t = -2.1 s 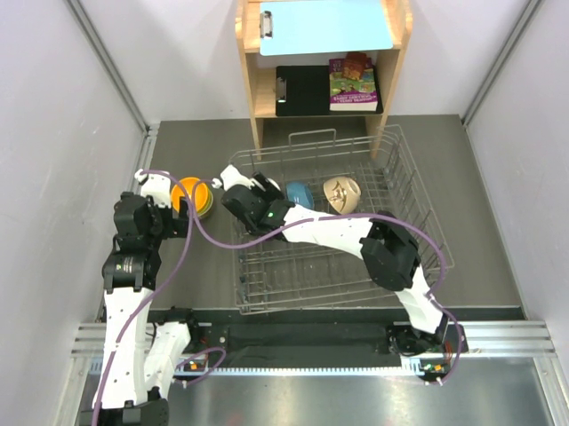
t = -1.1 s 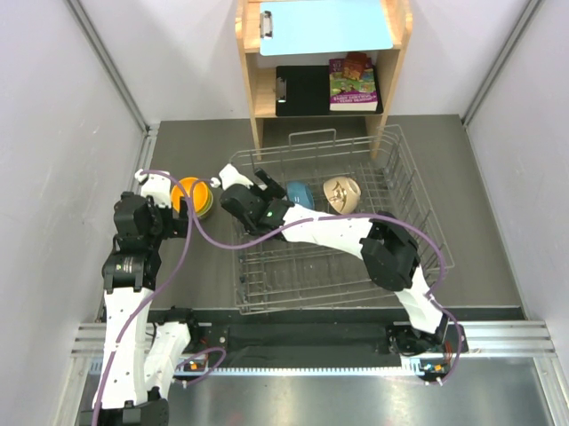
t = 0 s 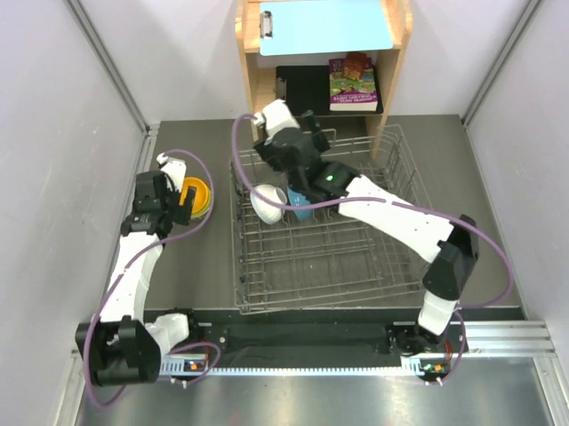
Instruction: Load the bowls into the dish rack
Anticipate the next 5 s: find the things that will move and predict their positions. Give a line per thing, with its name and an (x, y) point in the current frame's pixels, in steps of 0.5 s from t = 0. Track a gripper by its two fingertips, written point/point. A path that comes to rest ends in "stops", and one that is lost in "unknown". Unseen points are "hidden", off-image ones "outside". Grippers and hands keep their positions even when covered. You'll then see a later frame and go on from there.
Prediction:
orange bowl: (192, 194) (192, 194) (192, 193) (193, 193) (190, 192) (202, 185) (218, 189) (232, 197) (235, 200) stops
robot's left gripper: (148, 204)/(180, 211) (156, 198)/(185, 204) (170, 195)/(185, 198) (176, 189)/(176, 189) (173, 188)/(174, 188) (188, 174)/(188, 174) (207, 174)/(207, 174) (225, 182)/(225, 182) (227, 185)/(227, 185) stops
robot's right gripper: (279, 150)/(310, 131) (295, 143)/(329, 126) (293, 143)/(327, 126) (291, 147)/(324, 130) (291, 148)/(324, 131) (278, 158)/(307, 144) (249, 196)/(261, 185) (242, 211)/(246, 205) (246, 203)/(248, 199) stops

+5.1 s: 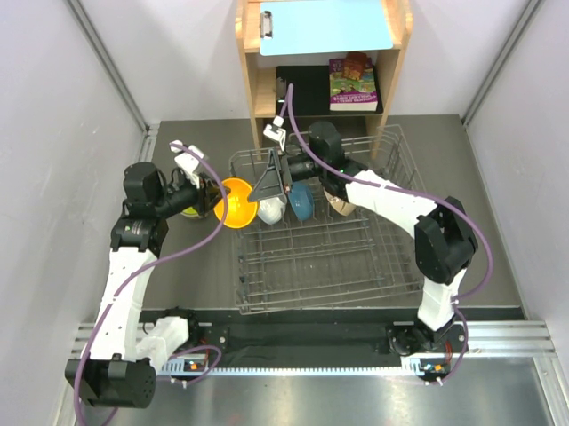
orange bowl: (236, 203) (240, 204) (273, 177) (330, 148) hidden hidden hidden hidden hidden (374, 177) (374, 177)
robot's left gripper: (225, 185)/(230, 189) (208, 175)/(232, 191) (175, 168)/(205, 175) (166, 199)/(196, 202) (165, 197)/(194, 200) (167, 203)/(196, 205) stops
robot's right gripper: (247, 200)/(249, 199) (248, 202)/(252, 200) (279, 174)/(291, 168) (326, 151)/(346, 138) (353, 168)/(373, 154) (370, 177)/(389, 164) (369, 183)/(387, 171) (368, 183)/(385, 171) (364, 183)/(388, 165) (367, 181)/(393, 161) (369, 177)/(398, 158)

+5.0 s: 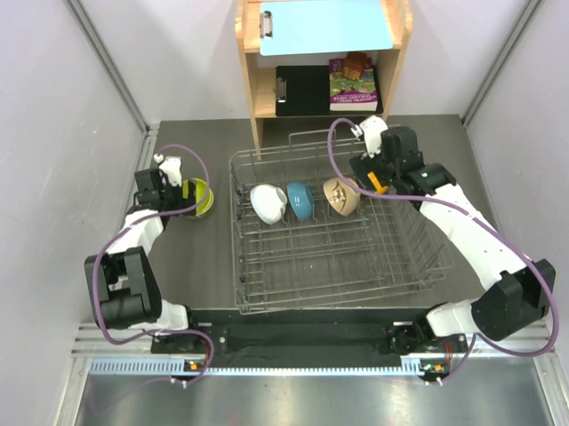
lime green bowl: (195, 197) (195, 197) (196, 195) (194, 186) (188, 173) (212, 183) (238, 195) (250, 201) stops
robot's left gripper: (167, 203)/(194, 204) (169, 193)/(193, 194) (177, 192)/(188, 193) (181, 188)/(181, 188) (171, 170)/(171, 170) (206, 169)/(206, 169) (242, 183)/(242, 183) (243, 183)/(243, 183) (244, 184)/(244, 184) (242, 184)/(242, 184) (237, 178)/(249, 190)
robot's right gripper: (369, 177)/(398, 158) (366, 179)/(396, 160) (366, 180)/(396, 161) (366, 179)/(396, 161) (357, 178)/(387, 159) (314, 178)/(333, 163) (280, 195)/(288, 184) (263, 200)/(268, 194) (251, 211)/(255, 205) stops

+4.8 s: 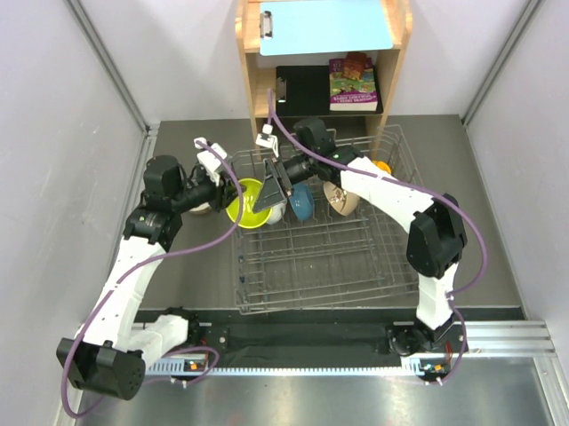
lime green bowl: (248, 203) (249, 202) (256, 197) (292, 188) (340, 186) hidden hidden hidden hidden (385, 211) (385, 211)
robot's left gripper: (240, 180)/(246, 187) (236, 177)/(250, 191) (210, 164)/(237, 181) (163, 171)/(194, 176) (161, 192)/(190, 195) (163, 196)/(192, 199) (163, 196)/(191, 199) (165, 197)/(193, 200) stops
robot's right gripper: (252, 211)/(255, 209) (251, 212)/(254, 208) (257, 205)/(264, 199) (289, 189)/(302, 176) (349, 195)/(366, 180) (376, 203)/(394, 189) (384, 215)/(401, 201) (385, 216)/(401, 202) (387, 214)/(402, 201) (378, 216)/(402, 195) (369, 216)/(393, 193)

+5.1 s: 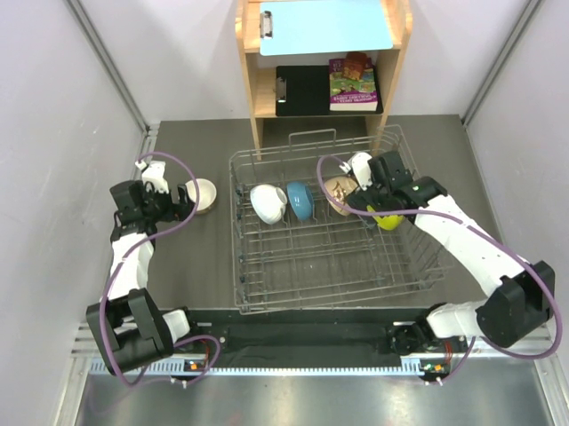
cream bowl with white inside: (197, 197) (199, 194) (199, 191) (199, 191) (200, 192) (203, 196) (206, 189) (225, 195) (229, 197) stops
robot's left gripper: (165, 201)/(193, 203) (164, 211)/(191, 211) (170, 197)/(195, 198) (168, 195)/(192, 193) (182, 189)/(190, 189) (191, 192)/(194, 192) (195, 173)/(197, 174) (219, 176)/(221, 178) (223, 177)/(225, 178) (227, 183)/(228, 184) (226, 182)/(228, 184)
robot's right gripper: (368, 215)/(393, 192) (365, 209)/(391, 186) (365, 211)/(391, 187) (363, 211)/(389, 186) (362, 211)/(387, 187) (351, 215)/(374, 192) (313, 198)/(327, 178) (280, 189)/(283, 176) (251, 210)/(254, 202) (249, 207)/(251, 201) (242, 204)/(242, 202)

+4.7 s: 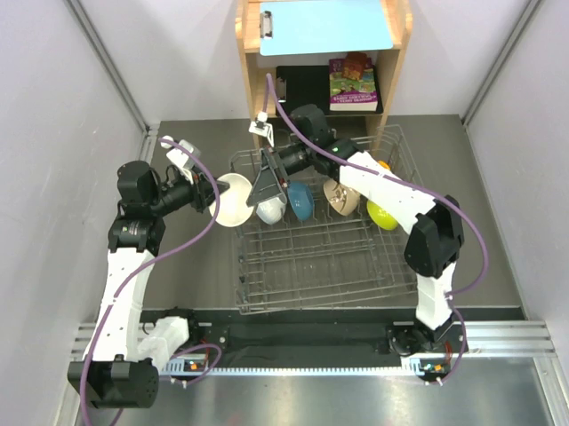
cream bowl with white inside: (231, 200) (230, 199) (229, 200) (229, 200) (229, 201) (228, 203) (230, 207) (232, 210) stops
robot's left gripper: (227, 182)/(229, 184) (225, 182)/(227, 184) (220, 181)/(222, 183) (219, 182)/(222, 183) (217, 180)/(224, 185) (216, 178)/(228, 187) (223, 184)/(235, 195) (225, 190)/(225, 191) stops
robot's right gripper: (246, 205)/(247, 199) (237, 203)/(237, 204) (235, 201)/(232, 207) (236, 200)/(232, 207) (236, 202)/(233, 209) (236, 206)/(233, 212) (238, 207)/(236, 213) (239, 209)/(238, 214) (239, 209)/(238, 215) (232, 210)/(234, 215) (231, 211)/(234, 215)

